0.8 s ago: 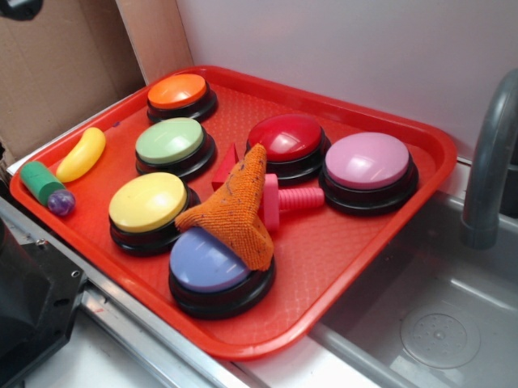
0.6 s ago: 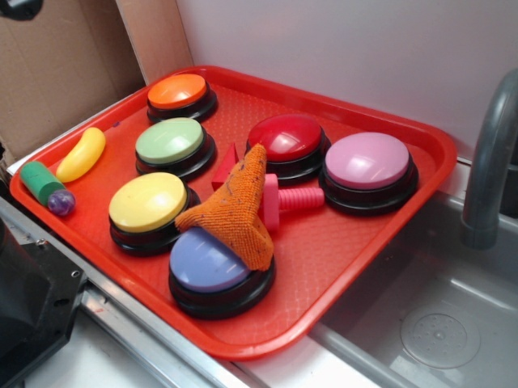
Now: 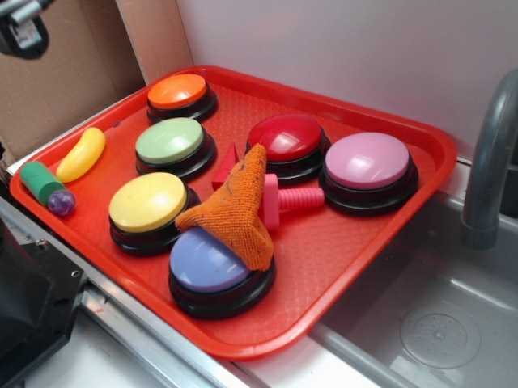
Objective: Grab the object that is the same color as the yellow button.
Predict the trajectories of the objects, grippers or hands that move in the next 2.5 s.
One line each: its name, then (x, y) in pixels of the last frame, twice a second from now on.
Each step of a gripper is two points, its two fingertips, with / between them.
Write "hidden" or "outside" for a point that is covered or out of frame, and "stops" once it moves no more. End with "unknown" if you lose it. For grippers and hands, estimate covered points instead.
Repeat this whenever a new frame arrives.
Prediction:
yellow toy banana: (83, 155) (83, 155) (83, 155) (83, 156) (83, 157) (60, 102)
robot's right gripper: (3, 48)/(39, 56) (27, 107)/(66, 118) (67, 141)/(101, 155) (79, 160)/(110, 175) (80, 163)/(101, 172) (58, 116)/(84, 122)

